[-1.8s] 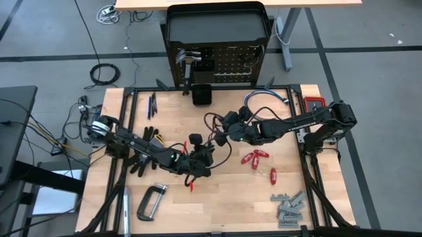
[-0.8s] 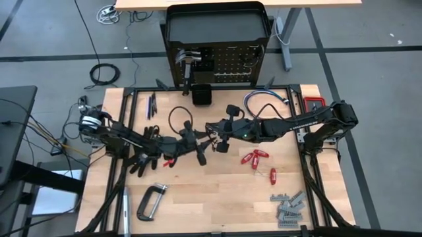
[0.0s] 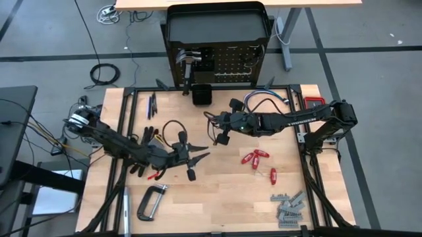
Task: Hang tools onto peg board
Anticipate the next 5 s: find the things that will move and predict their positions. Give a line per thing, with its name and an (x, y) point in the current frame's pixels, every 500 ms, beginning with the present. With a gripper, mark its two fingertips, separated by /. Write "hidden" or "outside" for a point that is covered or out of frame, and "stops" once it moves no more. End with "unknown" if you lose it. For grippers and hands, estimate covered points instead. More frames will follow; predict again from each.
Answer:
black-framed safety glasses: (212, 126) (212, 125) (213, 126) (215, 127) (214, 126) (213, 123) (213, 121) (213, 119) stops
robot's left gripper: (208, 148)/(209, 152) (209, 135)/(211, 139) (212, 131)/(213, 135) (216, 136)/(218, 140) (207, 125)/(210, 129) (205, 116)/(208, 119) (204, 115)/(207, 119) (211, 122)/(213, 126) (205, 120)/(207, 123) (205, 115)/(212, 123) (206, 112)/(214, 122)
robot's right gripper: (213, 118)/(214, 118) (215, 115)/(216, 114) (220, 115)/(220, 114) (220, 118)/(220, 118) (225, 110)/(225, 110) (216, 110)/(217, 109) (214, 112)/(214, 112) (213, 112)/(214, 112) (217, 108)/(218, 107) stops

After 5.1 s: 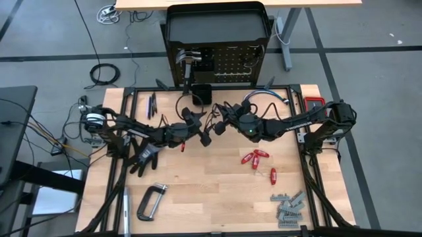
black-framed safety glasses: (213, 117) (214, 115) (216, 113) (217, 112) (217, 109) (217, 108) (217, 108) (215, 111) (210, 124) (209, 137) (212, 141)
robot's left gripper: (207, 112)/(215, 122) (211, 109)/(219, 119) (211, 108)/(219, 116) (209, 106)/(216, 113) (207, 103)/(215, 112) (207, 100)/(214, 109) (208, 102)/(214, 110) (208, 103)/(214, 110) (212, 108)/(218, 115) (213, 118)/(217, 127) (209, 127)/(212, 135)
robot's right gripper: (218, 106)/(219, 106) (219, 104)/(220, 104) (220, 104)/(220, 104) (221, 104)/(221, 104) (221, 102)/(222, 101) (221, 100)/(221, 100) (221, 101)/(221, 101) (220, 102)/(221, 102) (227, 115)/(233, 109) (227, 131)/(234, 123) (219, 148)/(223, 138)

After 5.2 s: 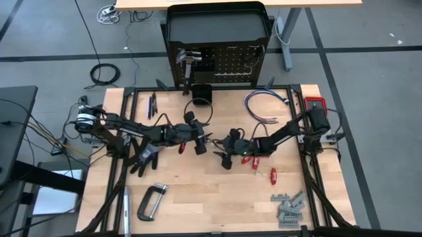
black-framed safety glasses: (212, 143) (212, 144) (212, 134) (213, 131) (213, 131) (213, 130) (213, 130) (213, 129) (213, 129) (215, 126) (219, 121)
robot's left gripper: (209, 125)/(212, 133) (206, 121)/(210, 129) (206, 127)/(208, 136) (214, 129)/(215, 138) (214, 133)/(214, 133) (214, 133)/(214, 137) (213, 130)/(214, 132) (214, 129)/(214, 131) (214, 131)/(214, 132) (216, 126)/(216, 126) (217, 119)/(217, 119)
robot's right gripper: (213, 152)/(216, 143) (210, 147)/(212, 142) (214, 138)/(214, 137) (215, 141)/(215, 141) (215, 141)/(216, 140) (215, 141)/(216, 140) (216, 140)/(216, 139) (216, 139)/(216, 138) (216, 139)/(216, 138) (217, 139)/(219, 134) (230, 137)/(236, 126)

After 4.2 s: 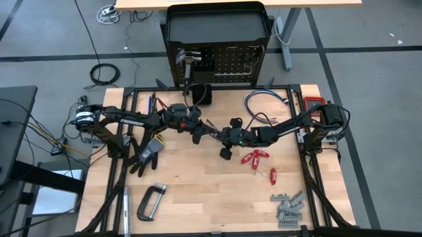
black-framed safety glasses: (213, 129) (216, 124) (220, 119) (224, 115) (225, 119) (226, 122) (226, 124) (227, 125) (227, 121) (226, 115) (224, 109)
robot's left gripper: (214, 130)/(214, 130) (216, 124)/(216, 124) (217, 116)/(217, 116) (217, 112)/(217, 112) (217, 113)/(217, 113) (217, 113)/(217, 113) (216, 111)/(216, 112) (213, 108)/(213, 110) (219, 109)/(220, 111) (218, 112)/(219, 113) (214, 115)/(215, 117)
robot's right gripper: (216, 139)/(216, 137) (224, 134)/(227, 126) (230, 137)/(237, 126) (222, 131)/(233, 121) (223, 127)/(234, 119) (224, 126)/(231, 120) (223, 129)/(229, 122) (235, 132)/(239, 124) (231, 129)/(234, 121) (225, 126)/(229, 118) (227, 115)/(233, 108)

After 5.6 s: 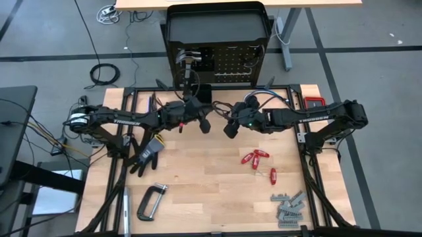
black-framed safety glasses: (223, 109) (231, 84) (238, 64) (236, 60) stops
robot's left gripper: (214, 105)/(215, 106) (201, 109)/(202, 110) (199, 124)/(199, 126) (198, 124)/(199, 126) (198, 125)/(199, 127) (198, 125)/(199, 127) (198, 125)/(199, 126) (199, 124)/(199, 126) (199, 124)/(199, 126) (199, 124)/(199, 126) (194, 122)/(195, 124)
robot's right gripper: (224, 116)/(230, 109) (233, 86)/(242, 83) (238, 68)/(246, 68) (234, 62)/(242, 63) (236, 59)/(243, 60) (238, 56)/(245, 59) (233, 58)/(240, 61) (232, 55)/(239, 56) (229, 50)/(238, 49) (228, 52)/(238, 50) (227, 56)/(238, 54)

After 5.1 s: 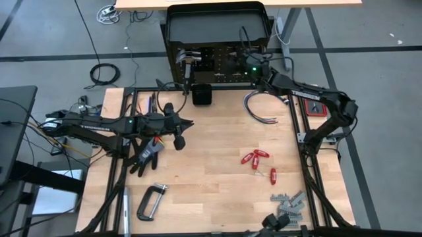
robot's left gripper: (193, 122)/(194, 123) (194, 121)/(194, 123) (193, 122)/(194, 123) (194, 122)/(194, 123) (194, 122)/(194, 123) (195, 123)/(196, 125) (197, 131)/(197, 133) (196, 129)/(197, 131) (197, 118)/(198, 120) (196, 112)/(196, 114) (197, 112)/(197, 114)
robot's right gripper: (229, 56)/(240, 54) (224, 65)/(229, 63) (233, 57)/(234, 57) (240, 54)/(241, 54) (249, 69)/(250, 69) (253, 112)/(254, 111) (235, 101)/(242, 98) (233, 75)/(246, 72) (225, 60)/(241, 59) (229, 56)/(246, 55) (231, 51)/(246, 52)

